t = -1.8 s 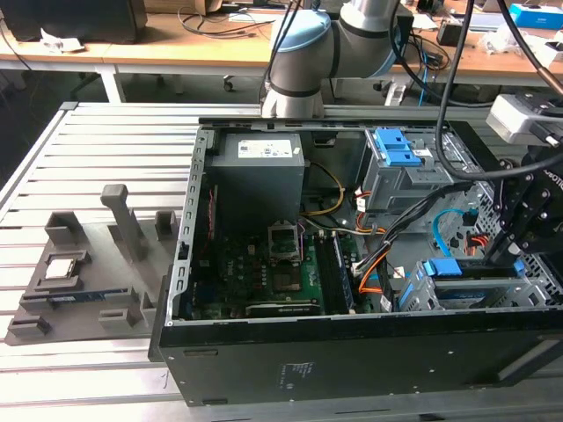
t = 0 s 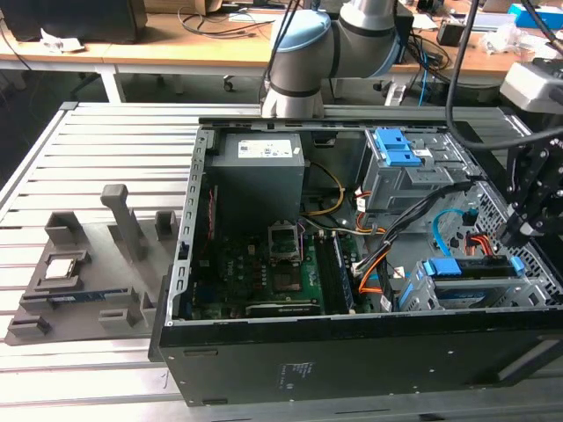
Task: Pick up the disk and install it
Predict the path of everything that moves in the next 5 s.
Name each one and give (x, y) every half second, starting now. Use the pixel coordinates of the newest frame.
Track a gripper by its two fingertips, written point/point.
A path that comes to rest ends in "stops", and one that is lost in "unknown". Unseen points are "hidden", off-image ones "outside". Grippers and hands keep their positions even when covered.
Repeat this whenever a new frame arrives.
gripper: (510, 230)/(519, 242) (523, 221)/(523, 222) (529, 211)/(529, 211) (529, 211)/(530, 211) (529, 211)/(530, 211) (527, 210)/(528, 211) (511, 206)/(511, 206) (495, 204)/(495, 204) (482, 205)/(482, 205) (472, 206)/(472, 206) (471, 206)/(471, 206)

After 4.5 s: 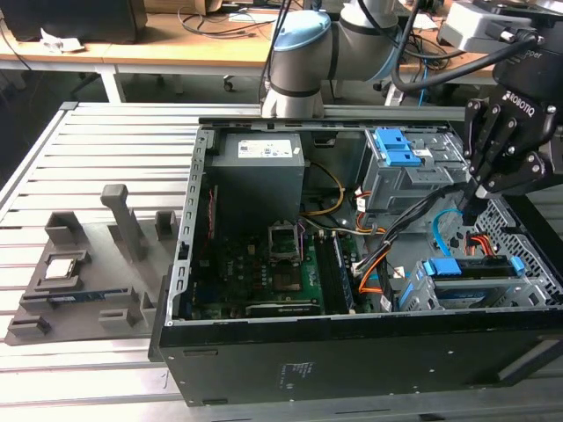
blue SATA data cable: (447, 228) (447, 228) (447, 228) (447, 228) (447, 228) (447, 228) (447, 228) (447, 229) (449, 231) (451, 234) (454, 237)
gripper: (472, 206)/(472, 206) (471, 206)/(471, 206) (466, 200)/(475, 213) (469, 196)/(481, 212) (467, 203)/(479, 219) (467, 206)/(479, 221) (470, 210)/(476, 217) (472, 214)/(475, 218) (482, 239)/(485, 243) (488, 246)/(491, 250) (486, 244)/(490, 249)

